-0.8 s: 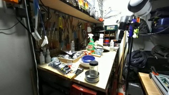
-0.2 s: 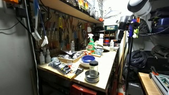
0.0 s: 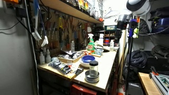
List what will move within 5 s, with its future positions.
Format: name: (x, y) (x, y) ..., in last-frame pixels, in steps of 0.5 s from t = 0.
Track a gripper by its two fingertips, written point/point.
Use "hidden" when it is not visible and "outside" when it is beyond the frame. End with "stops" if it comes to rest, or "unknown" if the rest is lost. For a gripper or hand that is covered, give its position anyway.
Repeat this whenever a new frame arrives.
clear jar with black lid: (93, 69) (93, 69) (93, 69) (93, 69) (93, 69) (93, 69) (93, 69) (93, 69) (92, 67) (86, 53) (82, 51)
gripper: (117, 43)/(115, 43) (110, 44)/(106, 45) (108, 49)/(102, 50) (105, 50)/(99, 51) (101, 50)/(96, 52) (96, 55)/(92, 59) (95, 59)/(91, 65) (94, 64)/(91, 69) (92, 63)/(90, 66) (88, 48)/(84, 48) (86, 45)/(82, 45)

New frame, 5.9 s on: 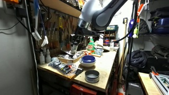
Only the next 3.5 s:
clear jar with black lid: (74, 49) (74, 49) (74, 50) (71, 52) (69, 53) (69, 54) (70, 54) (70, 55)
gripper: (77, 46)/(72, 46) (76, 47)/(72, 47) (77, 47)/(72, 47) (73, 49)/(68, 49) (71, 51)/(66, 52) (73, 52)/(69, 54) stops

